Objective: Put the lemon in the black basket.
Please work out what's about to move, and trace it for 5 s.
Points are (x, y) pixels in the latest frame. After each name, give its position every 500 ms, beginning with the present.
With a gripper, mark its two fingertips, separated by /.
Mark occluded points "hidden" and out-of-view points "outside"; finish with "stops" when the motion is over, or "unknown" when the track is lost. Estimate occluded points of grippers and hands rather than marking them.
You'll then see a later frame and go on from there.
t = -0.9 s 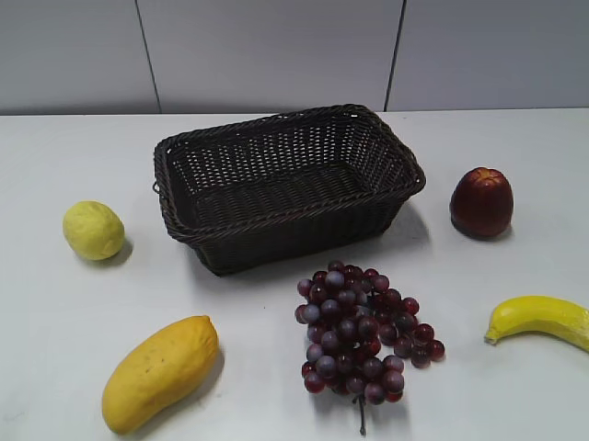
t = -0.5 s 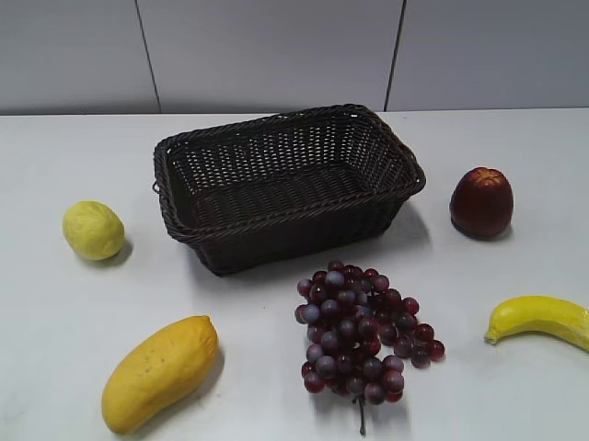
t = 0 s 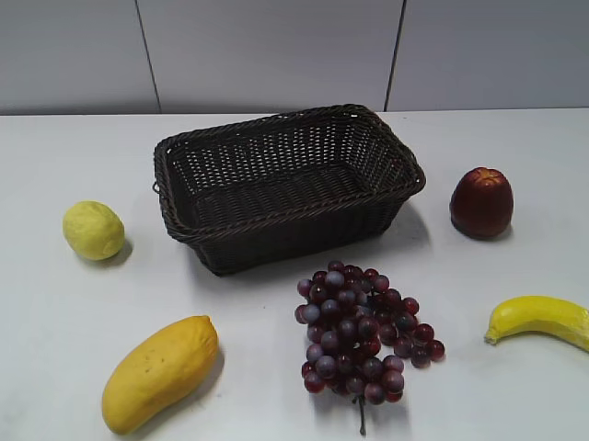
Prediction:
yellow lemon: (93, 230) (93, 230) (93, 230) (93, 228) (85, 190) (142, 130) (246, 140) (279, 190) (288, 204) stops
black robot gripper: outside outside outside (64, 248)/(124, 225) (59, 213)/(118, 193) (118, 152)/(177, 137) (222, 156)/(278, 149) (228, 151)/(286, 152) (138, 41)/(204, 53) outside outside

